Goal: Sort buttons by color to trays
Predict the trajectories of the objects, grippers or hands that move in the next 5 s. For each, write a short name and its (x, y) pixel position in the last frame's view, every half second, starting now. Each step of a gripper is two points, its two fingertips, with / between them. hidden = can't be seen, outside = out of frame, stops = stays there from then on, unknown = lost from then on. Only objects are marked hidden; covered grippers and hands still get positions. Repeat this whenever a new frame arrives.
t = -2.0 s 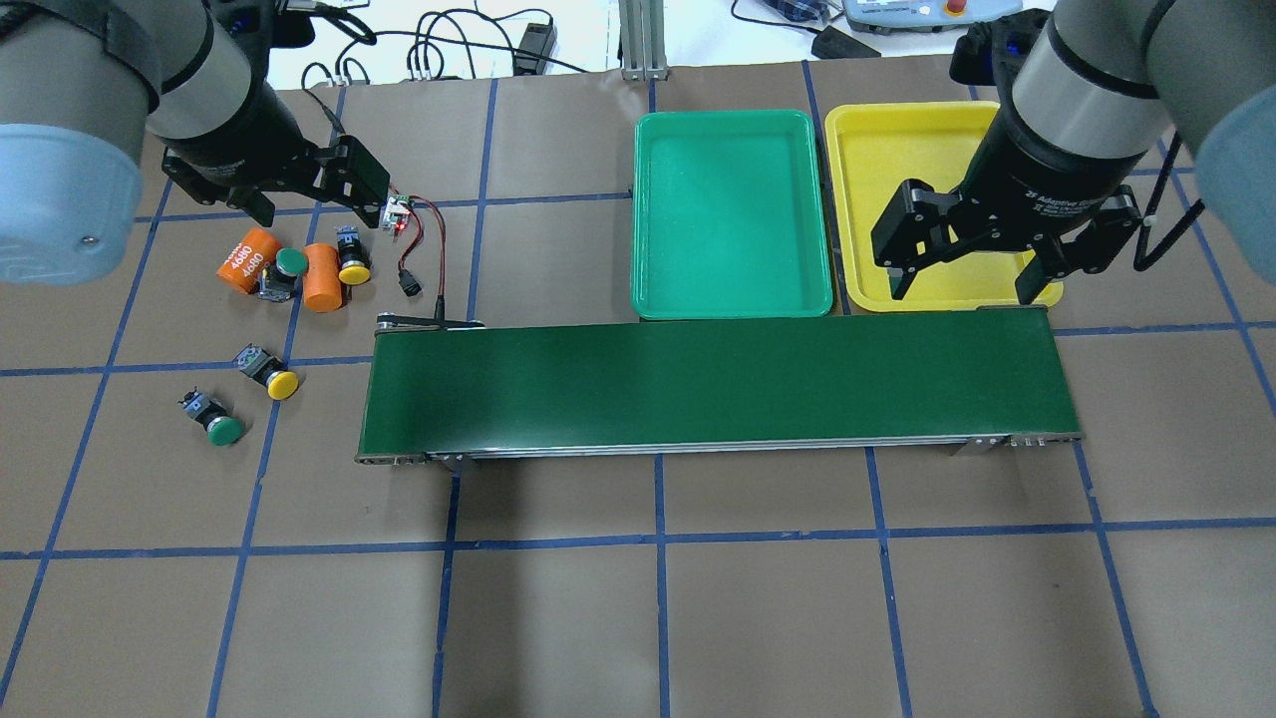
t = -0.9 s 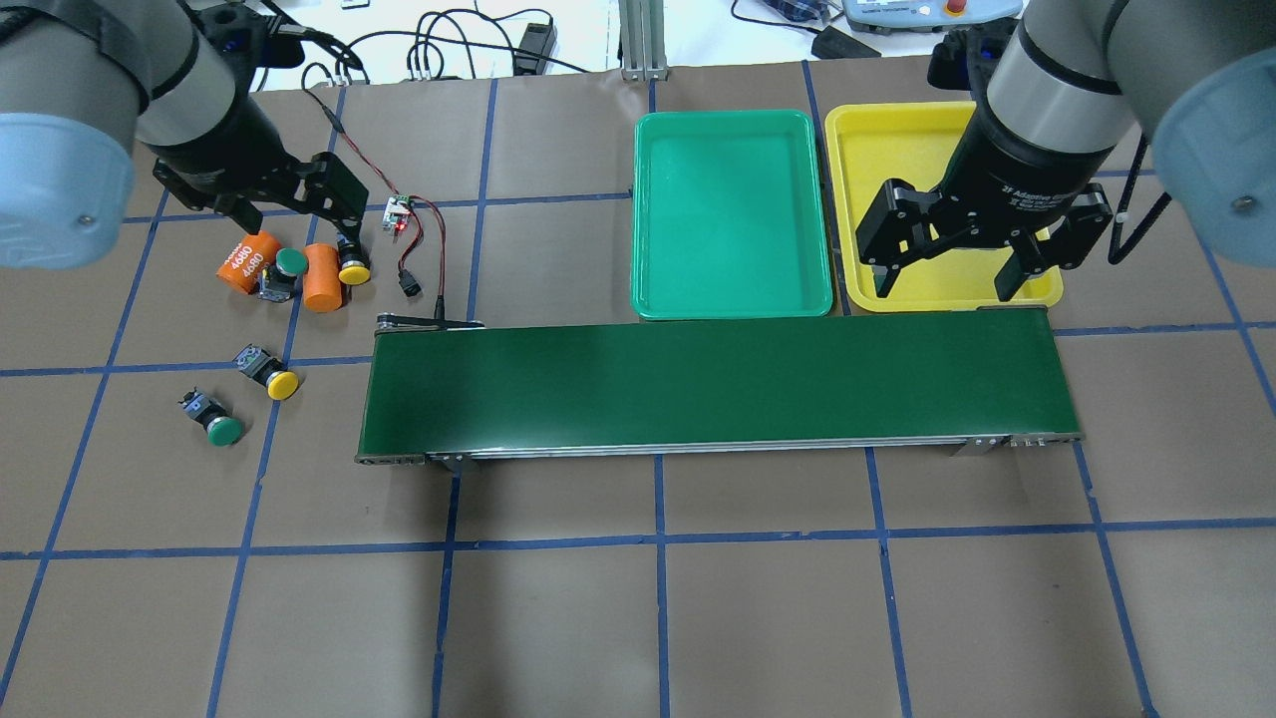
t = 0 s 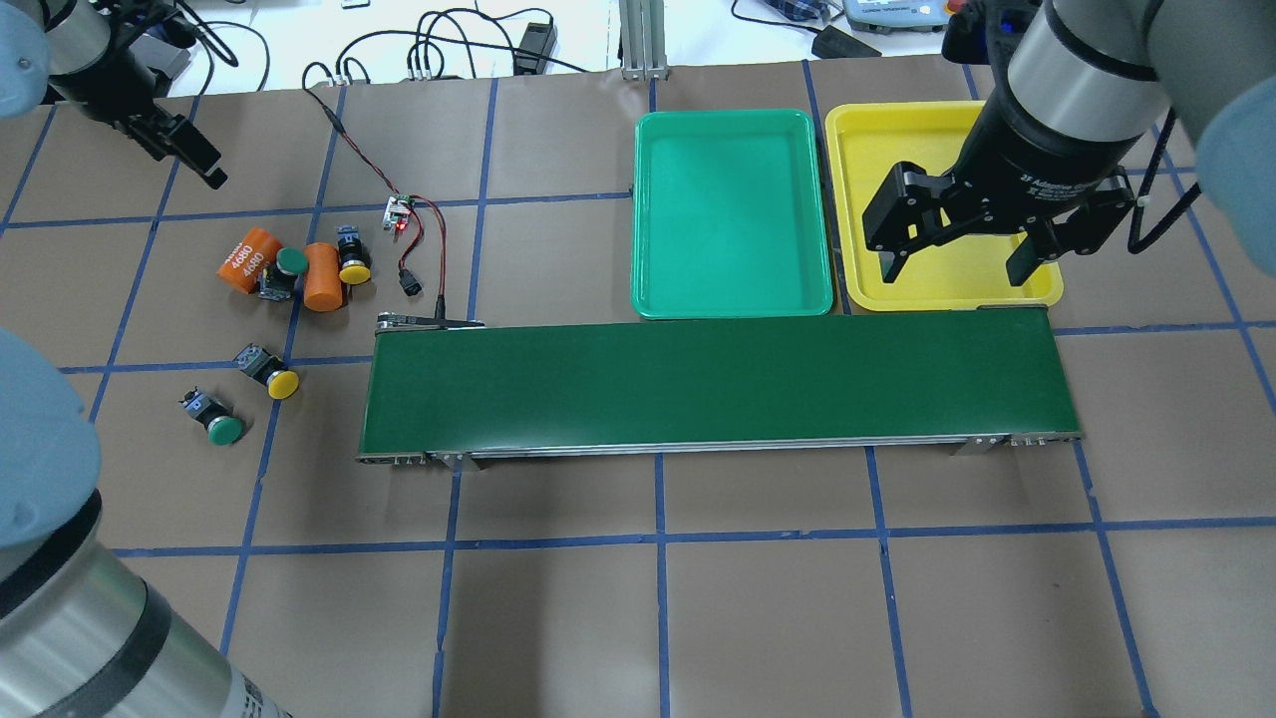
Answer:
orange cylinder marked 4680: (247, 259) (247, 259) (247, 259) (247, 259) (244, 257) (231, 249) (270, 268) (341, 304) (413, 340) (432, 359) (446, 368)
robot's left gripper: (164, 157)/(217, 183) (189, 192)/(230, 217) (199, 230)/(239, 249) (212, 252)/(253, 269) (214, 258)/(254, 274) (220, 262)/(242, 271) (215, 262)/(230, 279) (303, 296)/(308, 325) (404, 334)/(401, 370) (418, 356)/(415, 393) (424, 350)/(423, 407)

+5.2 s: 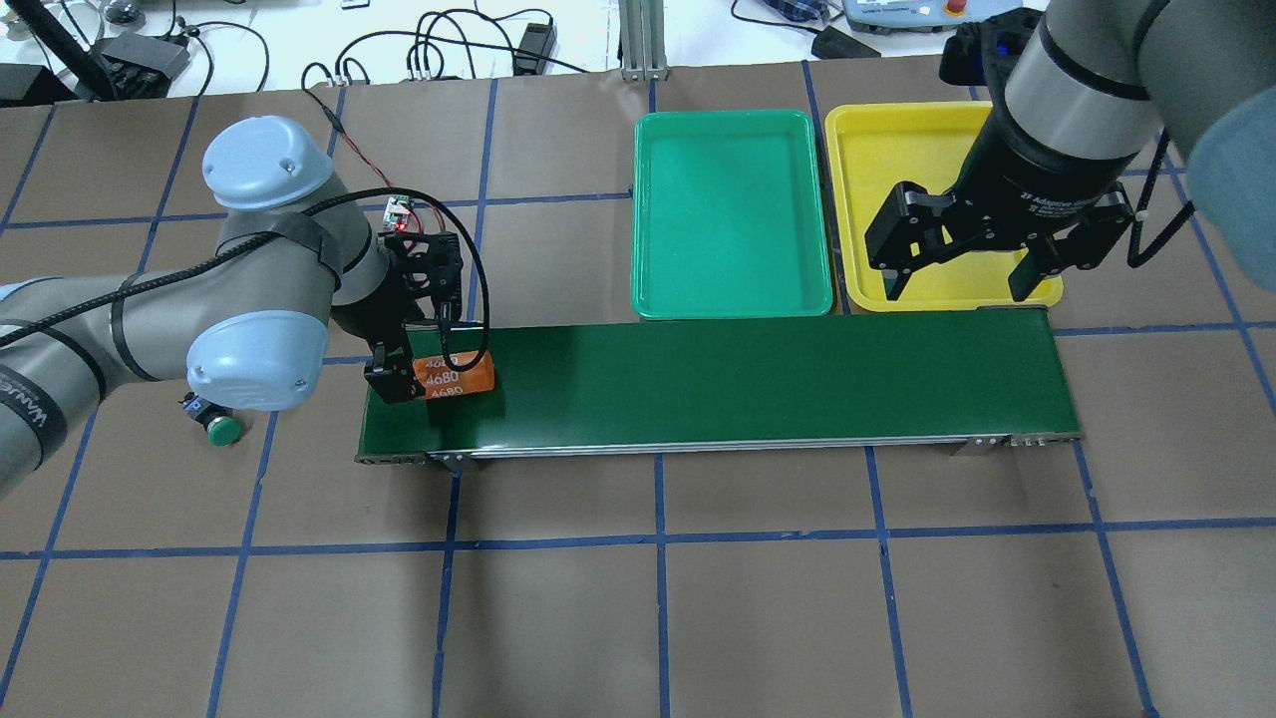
orange cylinder marked 4680: (453, 373) (467, 371) (482, 371) (497, 371) (512, 370) (526, 369) (539, 369) (552, 369) (567, 369) (581, 368) (595, 368)
green push button: hidden (283, 273) (283, 273) (283, 273) (283, 273) (282, 277) (277, 277) (278, 261) (327, 271) (379, 312) (424, 366)
robot's left gripper: (416, 324)/(417, 392) (331, 228)/(338, 291) (254, 205)/(258, 257) (244, 206)/(242, 257) (265, 234)/(260, 284) (284, 263)/(278, 310) (286, 277)/(285, 295) (279, 260)/(281, 276) (331, 269)/(343, 280) (381, 329)/(405, 329) (443, 381)/(471, 377)

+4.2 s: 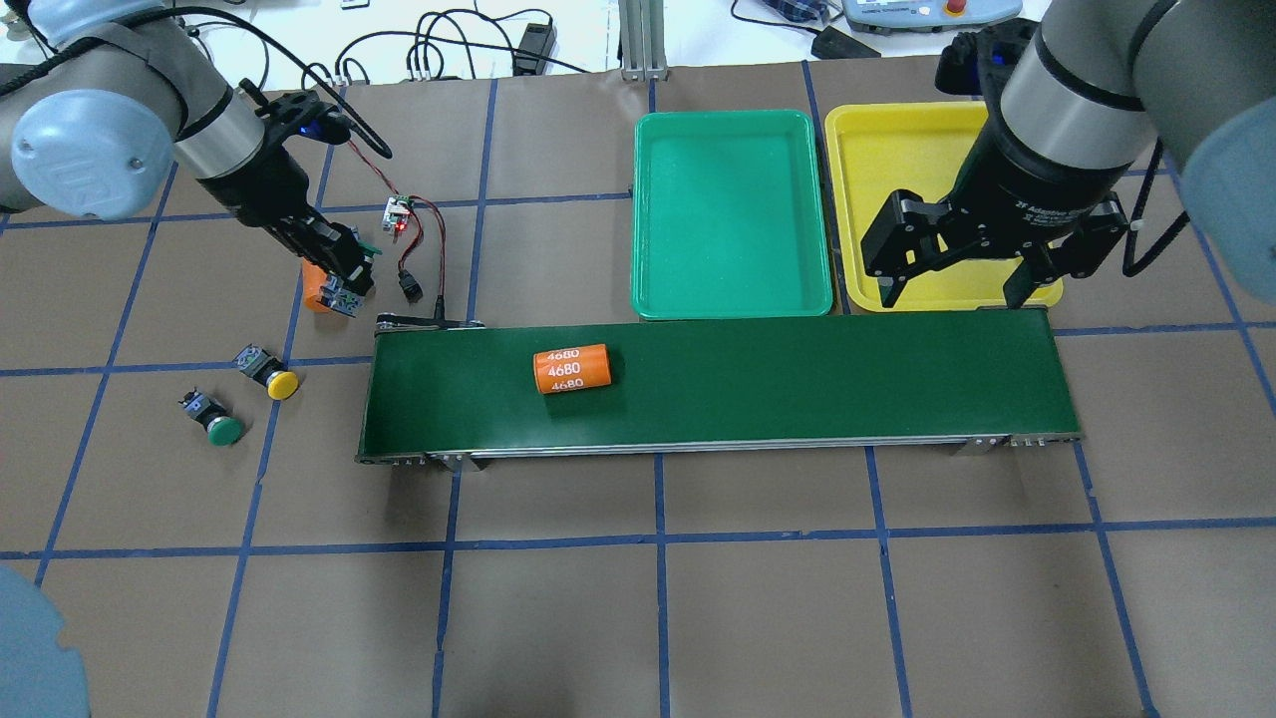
orange cylinder marked 4680: (572, 369) (586, 368) (600, 367) (615, 367) (629, 367) (643, 365) (657, 365) (672, 365) (686, 365) (698, 365) (714, 363)
green push button: (349, 277) (394, 331) (439, 384) (466, 405) (480, 403) (493, 404) (508, 405) (522, 405) (537, 403) (548, 403) (567, 401)
robot's left gripper: (349, 282)/(365, 289) (406, 352)/(432, 349) (449, 397)/(476, 394) (442, 407)/(480, 403) (403, 351)/(480, 341) (314, 264)/(387, 250) (270, 252)/(337, 235) (227, 322)/(293, 303) (186, 376)/(251, 346) (207, 382)/(268, 345) (230, 382)/(285, 348)
robot's right gripper: (890, 296)/(1003, 298) (891, 297)/(1004, 299) (894, 299)/(1007, 300) (894, 299)/(1008, 301) (895, 293)/(1008, 296) (894, 302)/(1008, 305) (890, 322)/(1001, 325) (889, 326)/(1000, 329) (885, 325)/(995, 329) (880, 325)/(990, 330) (870, 310)/(978, 313)

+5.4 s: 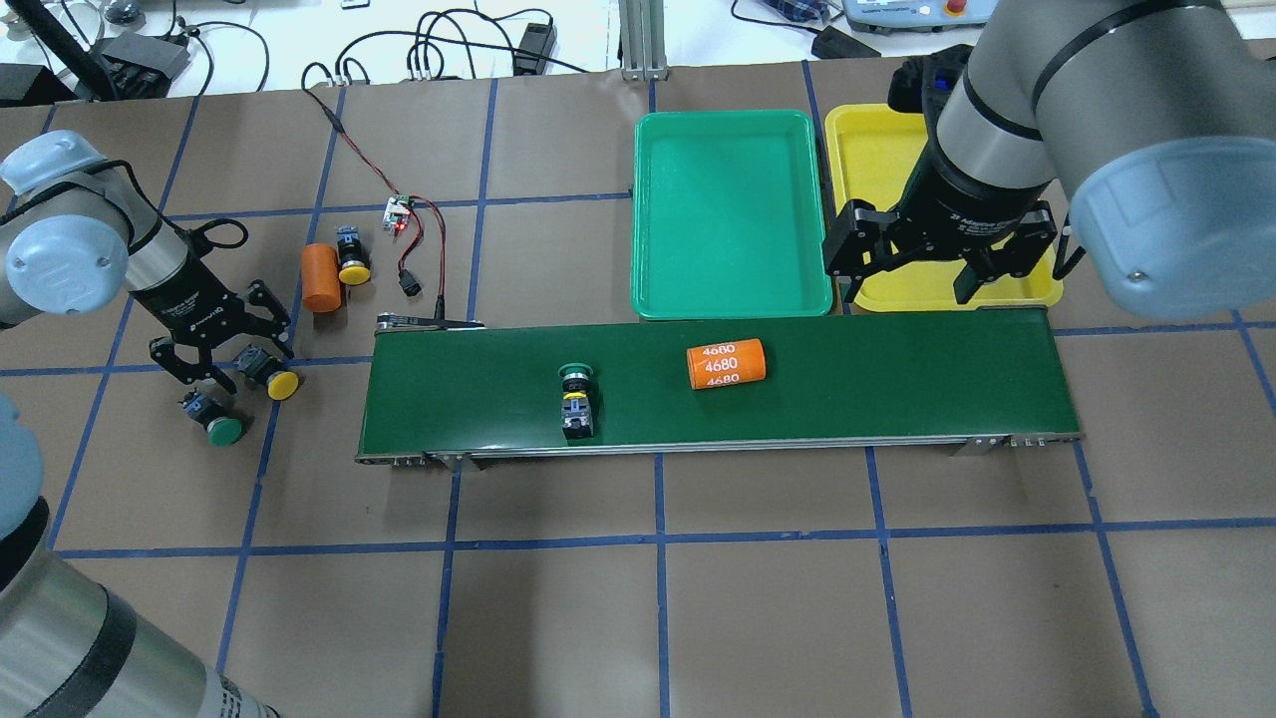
orange cylinder marked 4680: (726, 363) (736, 363) (748, 363) (766, 362) (784, 361) (800, 361) (815, 361) (831, 360) (846, 359) (860, 359) (873, 359)
green push button: (576, 401) (587, 401) (598, 401) (616, 400) (634, 399) (650, 398) (665, 397) (680, 397) (695, 397) (705, 388) (714, 336)
yellow push button: (267, 371) (267, 371) (273, 370) (321, 362) (370, 354) (414, 386) (441, 405) (459, 405) (475, 405) (490, 404) (503, 403)
robot's left gripper: (237, 387)/(289, 355) (249, 382)/(288, 358) (247, 361)/(277, 343) (246, 353)/(279, 338) (333, 344)/(369, 337) (414, 386)/(450, 382) (412, 392)/(464, 386) (309, 347)/(382, 345) (168, 367)/(239, 352) (174, 416)/(242, 394) (187, 423)/(246, 403)
robot's right gripper: (852, 292)/(955, 294) (836, 300)/(936, 302) (816, 304)/(913, 309) (813, 314)/(907, 319) (809, 322)/(901, 328) (783, 319)/(873, 330) (707, 326)/(791, 340) (661, 352)/(741, 366) (666, 375)/(739, 386) (693, 389)/(722, 393) (703, 325)/(730, 330)

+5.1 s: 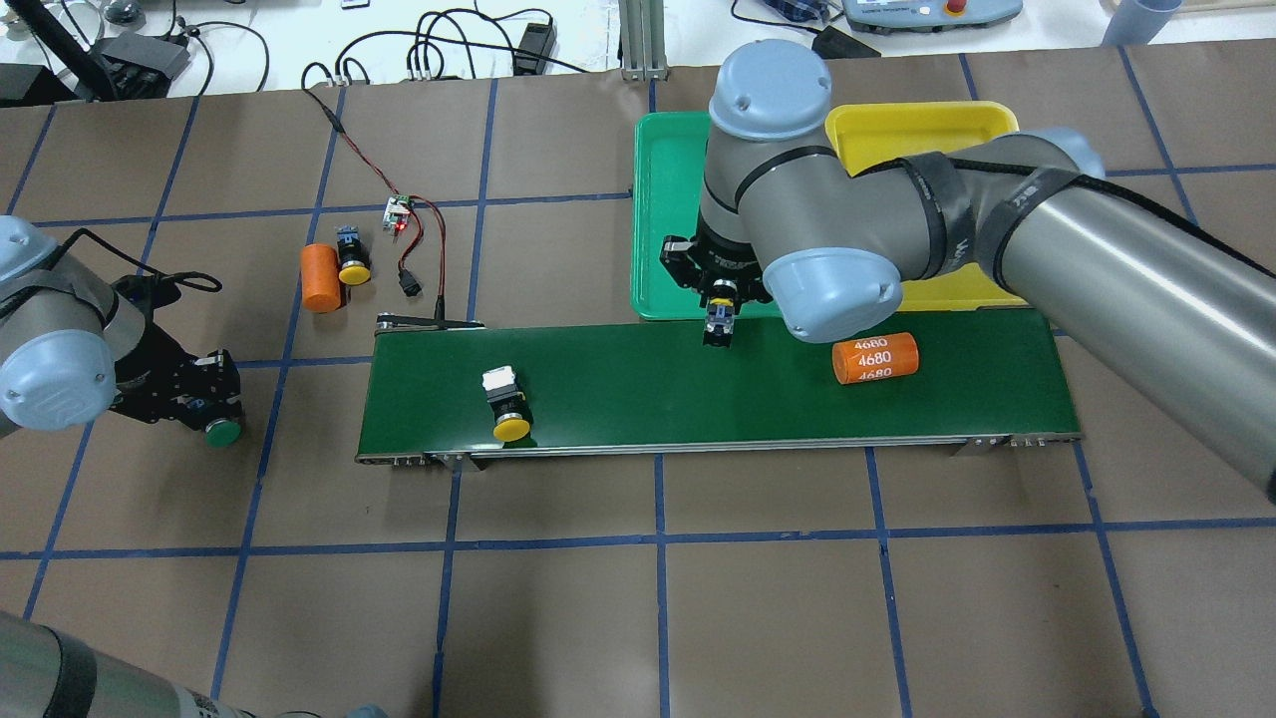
orange cylinder marked 4680: (875, 359) (890, 357) (905, 357) (921, 356) (936, 355) (951, 355) hidden hidden (1011, 351) (1021, 351) (1035, 349)
green push button: (720, 311) (758, 249) (759, 230) (755, 219) (752, 208) stops
yellow push button: (506, 403) (519, 403) (534, 403) (550, 402) (565, 401) (580, 401) (594, 401) (610, 400) (628, 399) (645, 399) (661, 399)
green push button: (213, 417) (224, 385) (318, 348) (375, 361) (433, 374) (473, 381) (486, 381) (502, 380) (518, 379) (536, 379) (551, 379)
robot's left gripper: (196, 421)/(241, 406) (217, 380)/(242, 373) (323, 342)/(348, 342) (424, 351)/(449, 349) (441, 380)/(470, 379) (368, 331)/(440, 321) (272, 259)/(341, 239) (258, 279)/(321, 255) (269, 288)/(330, 264) (275, 290)/(335, 266) (267, 295)/(325, 271)
robot's right gripper: (711, 299)/(738, 304) (749, 233)/(774, 237) (748, 218)/(772, 222) (736, 210)/(784, 217) (744, 229)/(818, 240) (771, 280)/(852, 291) (784, 304)/(870, 314) (784, 308)/(871, 318) (784, 315)/(872, 324) (781, 320)/(868, 330) (757, 334)/(842, 343)

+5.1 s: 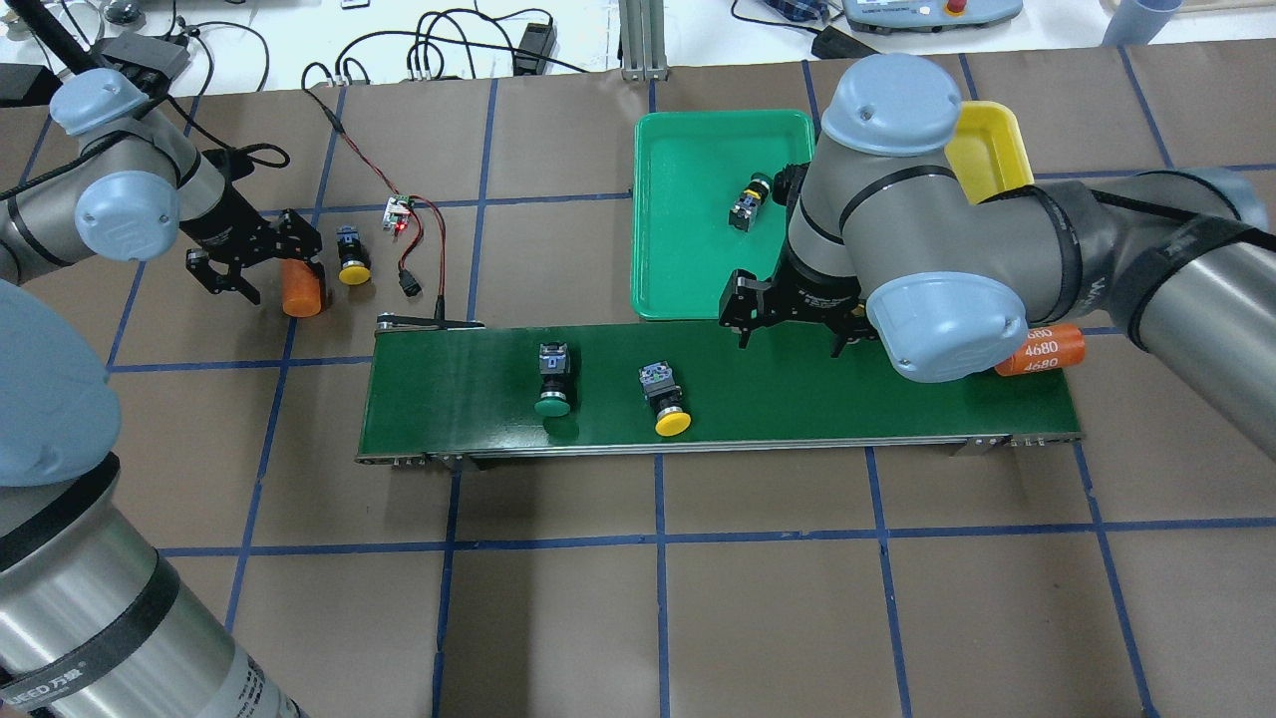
orange cylinder marked 4680: (1039, 349) (1062, 356) (1086, 362) (1107, 366) (1123, 363) (1138, 359) (1148, 357) stops
yellow push button: (664, 399) (678, 398) (692, 397) (714, 388) (752, 361) (790, 333) (850, 290) (950, 219) (961, 214) hidden hidden
green push button: (554, 379) (568, 378) (581, 377) (595, 377) (610, 376) (626, 375) (643, 375) (663, 375) (679, 375) (694, 374) (710, 374)
plain orange cylinder: (301, 283) (288, 284) (274, 285) (273, 296) (300, 329) (327, 363) (362, 385) (411, 387) (448, 382) (486, 380) (528, 381)
robot's left gripper: (262, 297)/(320, 273) (263, 309)/(320, 285) (267, 305)/(299, 293) (254, 304)/(289, 295) (306, 328)/(343, 323) (339, 372)/(376, 371) (371, 398)/(408, 397) (401, 392)/(440, 390) (382, 383)/(453, 374) (338, 255)/(409, 239) (342, 220)/(405, 190)
robot's right gripper: (750, 338)/(833, 347) (721, 344)/(801, 353) (702, 354)/(782, 362) (689, 376)/(766, 377) (718, 383)/(770, 382) (759, 337)/(793, 338) (904, 232)/(939, 231) (962, 184)/(994, 180) (950, 186)/(1002, 180) (936, 198)/(1016, 192) (853, 252)/(941, 251)

